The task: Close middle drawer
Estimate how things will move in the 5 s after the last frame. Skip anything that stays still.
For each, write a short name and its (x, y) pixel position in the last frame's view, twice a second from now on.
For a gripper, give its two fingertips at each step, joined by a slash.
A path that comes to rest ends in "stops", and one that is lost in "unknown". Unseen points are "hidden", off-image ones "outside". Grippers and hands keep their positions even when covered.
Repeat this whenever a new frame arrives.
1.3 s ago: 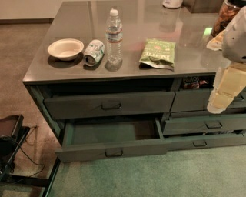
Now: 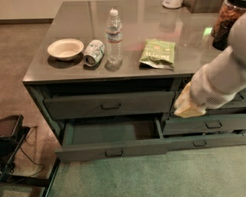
robot gripper: (176, 113)/(176, 106) (166, 132)/(165, 128) (162, 140)/(161, 136) (158, 145)/(158, 141) (148, 156)/(148, 153) (139, 163)/(138, 160) (133, 165)/(133, 162) (133, 167)/(133, 164) (134, 167)/(134, 164) (135, 164)/(135, 160) (136, 160)/(136, 156)

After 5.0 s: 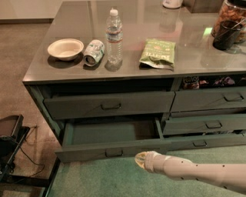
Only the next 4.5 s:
gray drawer with black handle: (113, 140) (113, 140) (113, 139) (112, 137) (112, 134) (112, 132) (112, 129) stops
robot gripper: (136, 160)/(136, 156) (135, 157)/(136, 152) (135, 153)/(136, 149) (134, 148)/(135, 144) (133, 144)/(135, 140) (132, 139)/(133, 136) (131, 135)/(132, 132) (133, 143)/(133, 140) (133, 148)/(134, 145) (133, 152)/(133, 149)

